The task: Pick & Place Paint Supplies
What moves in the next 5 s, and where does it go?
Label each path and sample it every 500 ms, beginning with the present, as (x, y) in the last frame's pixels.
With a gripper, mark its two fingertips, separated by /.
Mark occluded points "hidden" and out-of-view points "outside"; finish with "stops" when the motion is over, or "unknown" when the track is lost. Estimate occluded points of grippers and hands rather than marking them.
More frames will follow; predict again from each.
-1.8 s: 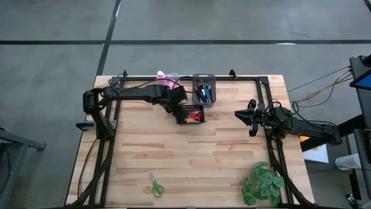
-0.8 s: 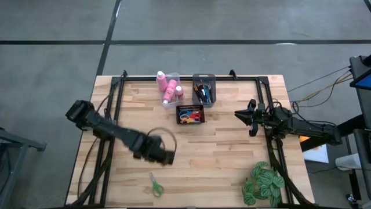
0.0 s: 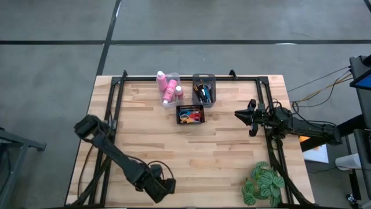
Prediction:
robot's left gripper: (161, 189)/(165, 189) (161, 190)/(165, 191) (159, 186)/(162, 187) (157, 183)/(161, 184) (159, 183)/(160, 183) (161, 183)/(161, 183) (161, 182)/(161, 182) (161, 170)/(161, 170) (165, 150)/(165, 150) (174, 126)/(174, 126) (182, 113)/(182, 113)

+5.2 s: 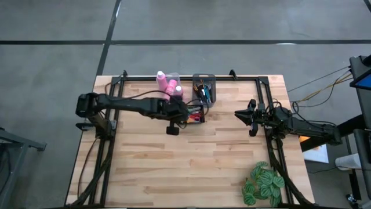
robot's left gripper: (182, 115)/(182, 115) (182, 119)/(182, 119) (184, 119)/(184, 119) (185, 116)/(184, 119) (184, 114)/(184, 118) (187, 104)/(188, 108) (180, 89)/(182, 92) (159, 93)/(159, 95) (142, 101)/(142, 103) (142, 108)/(142, 109) (146, 113)/(146, 114)

